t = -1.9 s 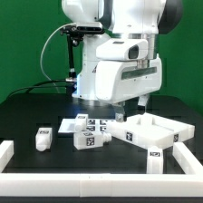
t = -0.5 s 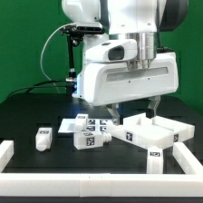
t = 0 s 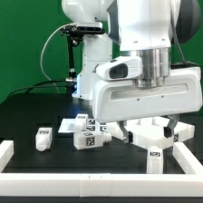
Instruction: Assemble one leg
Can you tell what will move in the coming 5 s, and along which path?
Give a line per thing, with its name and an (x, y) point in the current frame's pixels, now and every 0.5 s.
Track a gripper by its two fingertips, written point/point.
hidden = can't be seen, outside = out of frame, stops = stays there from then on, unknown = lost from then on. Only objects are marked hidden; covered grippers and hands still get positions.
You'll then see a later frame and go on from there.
white table leg with tags: (155, 162) (155, 162) (155, 162) (145, 156) (126, 147) (91, 146) (64, 155) (59, 158) stops
gripper: (132, 142)/(165, 137) (136, 155)/(170, 151) (138, 169)/(170, 165) (146, 168)/(161, 166) (108, 151)/(123, 149) (103, 153)/(118, 150) (52, 164)/(66, 162) (46, 168)/(72, 163) (47, 136)/(80, 132) (74, 131)/(107, 130) (73, 120)/(104, 120)

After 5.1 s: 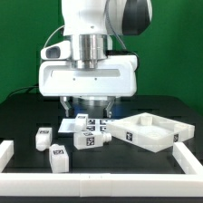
white table leg with tags: (91, 140) (91, 140) (91, 140) (91, 140) (86, 138) (78, 138) (70, 139) stops
gripper: (73, 117)/(103, 118) (72, 118)/(101, 118) (66, 128)/(91, 130) (73, 137)/(95, 141) (78, 139)/(91, 141) (65, 138)/(75, 139) (63, 140)/(74, 141) (62, 129)/(87, 130) (79, 117)/(106, 116) (95, 116)/(123, 115) (114, 115)/(142, 113)

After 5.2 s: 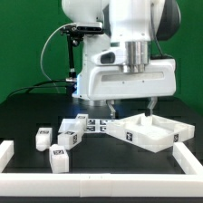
white square tabletop: (150, 131) (150, 131) (150, 131) (150, 131) (155, 133) (152, 110) (146, 115) (132, 121) (131, 139) (133, 145) (137, 156)
gripper: (119, 118)/(146, 116) (128, 128)/(151, 125) (119, 139)/(141, 135) (123, 140)/(138, 138) (129, 138)/(131, 138) (117, 113)/(119, 113) (107, 113)/(109, 113) (93, 121)/(95, 121) (89, 136)/(92, 136) (89, 138)/(91, 138) (93, 153)/(96, 153)

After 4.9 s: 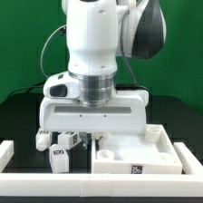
white square tabletop: (134, 152) (144, 162) (147, 163) stops
gripper: (91, 148)/(94, 149) (101, 164)/(104, 164) (97, 164)/(107, 165) (84, 134)/(116, 133) (82, 125)/(115, 125) (62, 121)/(93, 122) (61, 122)/(93, 122) (57, 122)/(90, 120) (42, 122)/(77, 121) (39, 127)/(73, 125) (46, 130)/(80, 129)

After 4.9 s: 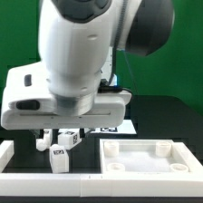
white table leg with tags: (59, 158) (59, 158) (59, 158) (59, 158) (61, 158) (71, 143) (83, 124) (106, 111) (146, 105) (165, 110) (170, 123)
gripper: (44, 135)/(79, 134) (46, 138)/(80, 137) (46, 140)/(80, 139) (42, 155)/(75, 155) (46, 157)/(73, 157) (59, 136)/(73, 136) (68, 115)/(83, 116) (115, 96)/(131, 97) (126, 99)/(142, 100) (161, 105)/(177, 105) (165, 128)/(181, 128)

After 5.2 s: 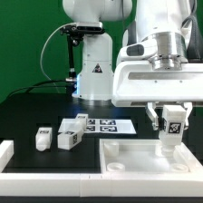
white table leg with tags: (172, 129) (182, 139) (183, 145) (182, 151) (181, 151) stops
gripper: (163, 128)/(179, 128) (174, 135)/(190, 135) (176, 143)/(191, 143) (173, 150)/(188, 150) (167, 136)/(194, 135) (161, 135)/(199, 135) (167, 145)/(199, 146) (173, 145)/(190, 147) (171, 143)/(182, 149) (169, 141)/(181, 149) (164, 141)/(198, 149)

